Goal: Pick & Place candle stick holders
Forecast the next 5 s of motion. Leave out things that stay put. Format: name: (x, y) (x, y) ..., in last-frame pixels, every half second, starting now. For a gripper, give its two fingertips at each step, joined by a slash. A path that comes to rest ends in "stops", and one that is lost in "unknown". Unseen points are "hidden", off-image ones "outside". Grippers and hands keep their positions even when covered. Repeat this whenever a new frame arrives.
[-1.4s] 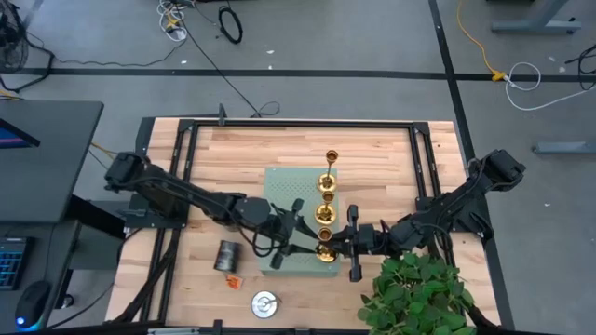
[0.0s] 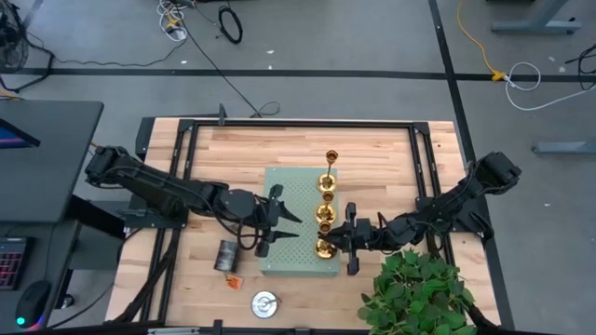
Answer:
robot's left gripper: (302, 222)/(299, 235) (301, 223)/(298, 236) (301, 223)/(298, 236) (284, 218)/(282, 230) (259, 211)/(256, 224) (234, 216)/(227, 226) (237, 218)/(229, 225) (242, 222)/(236, 231) (236, 232)/(228, 239) (235, 247)/(225, 253) (232, 252)/(220, 254)
robot's right gripper: (319, 235)/(319, 235) (319, 240)/(319, 234) (324, 238)/(325, 229) (333, 236)/(334, 222) (347, 228)/(347, 215) (357, 213)/(359, 201) (358, 214)/(359, 202) (361, 176)/(366, 169) (355, 190)/(359, 180) (352, 211)/(353, 199) (352, 212)/(353, 199)

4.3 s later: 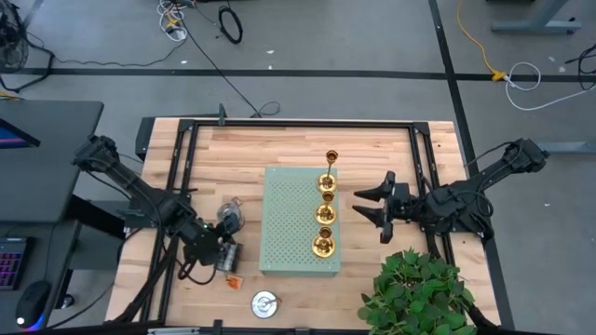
glass candle jar with orange tag: (228, 257) (228, 257) (228, 257) (228, 257) (229, 258) (230, 259) (231, 260) (232, 261) (237, 263) stops
robot's left gripper: (236, 244)/(227, 250) (231, 252)/(221, 255) (238, 250)/(217, 252) (238, 254)/(216, 252) (239, 257)/(217, 253) (243, 258)/(221, 254) (246, 259)/(223, 256) (246, 260)/(225, 259) (253, 258)/(231, 263) (249, 257)/(227, 265) (249, 256)/(229, 267)

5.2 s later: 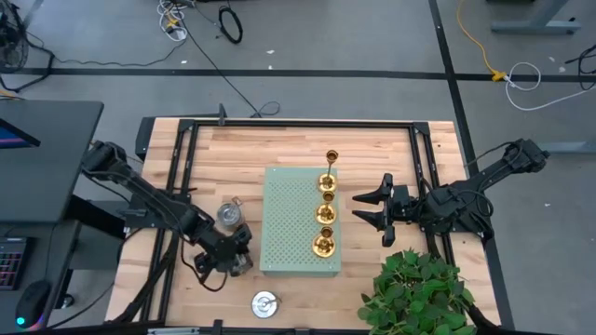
glass candle jar with orange tag: (237, 262) (238, 256) (241, 234) (248, 217) (239, 191) (253, 181) (267, 172) (282, 175) stops
robot's left gripper: (248, 252)/(229, 266) (246, 244)/(229, 262) (245, 217)/(237, 246) (251, 201)/(247, 230) (244, 177)/(244, 205) (255, 166)/(257, 190) (271, 162)/(272, 184) (285, 164)/(286, 186) stops

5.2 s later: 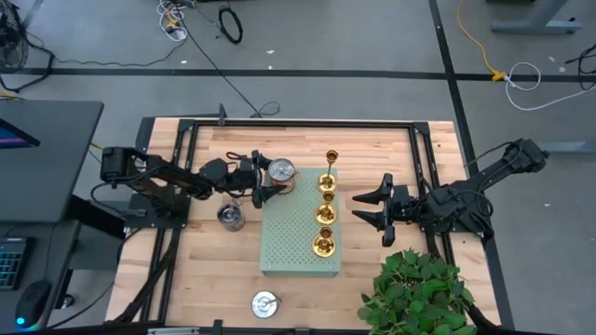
robot's left gripper: (285, 164)/(287, 186) (286, 168)/(286, 190) (286, 169)/(286, 191) (286, 169)/(285, 191) (286, 170)/(285, 192) (286, 170)/(285, 192) (287, 171)/(285, 194) (286, 170)/(286, 194) (286, 170)/(286, 194) (282, 170)/(281, 194) (274, 169)/(275, 192)

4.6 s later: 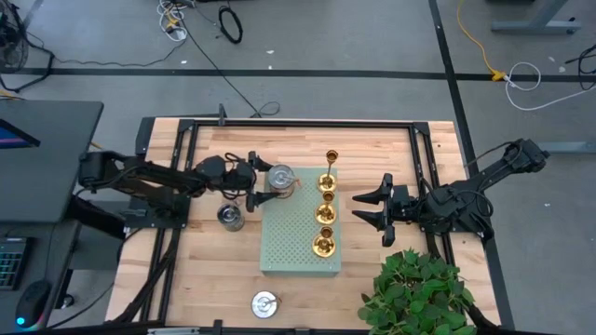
robot's left gripper: (281, 169)/(281, 193) (273, 169)/(273, 193) (256, 180)/(255, 204) (239, 193)/(236, 218) (238, 200)/(234, 223) (238, 207)/(237, 228) (231, 204)/(237, 226) (214, 207)/(218, 228) (227, 203)/(231, 224) (226, 200)/(229, 222) (230, 203)/(233, 224)

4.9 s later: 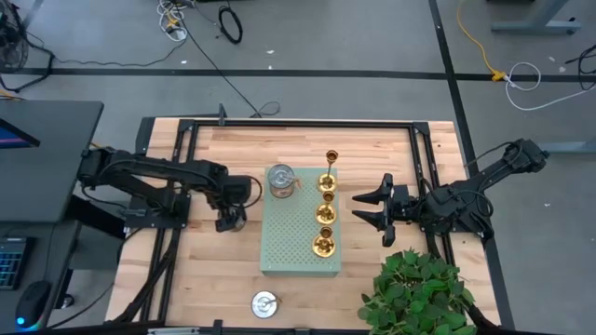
gray glass candle jar: (231, 217) (231, 217) (231, 217) (231, 217) (230, 217) (230, 217) hidden hidden hidden hidden (256, 219)
robot's left gripper: (229, 203)/(232, 224) (231, 205)/(233, 226) (231, 207)/(233, 229) (232, 207)/(234, 229) (230, 207)/(232, 229) (230, 209)/(232, 230) (231, 208)/(238, 228) (232, 205)/(238, 225) (229, 205)/(233, 226) (231, 202)/(232, 226) (242, 202)/(243, 227)

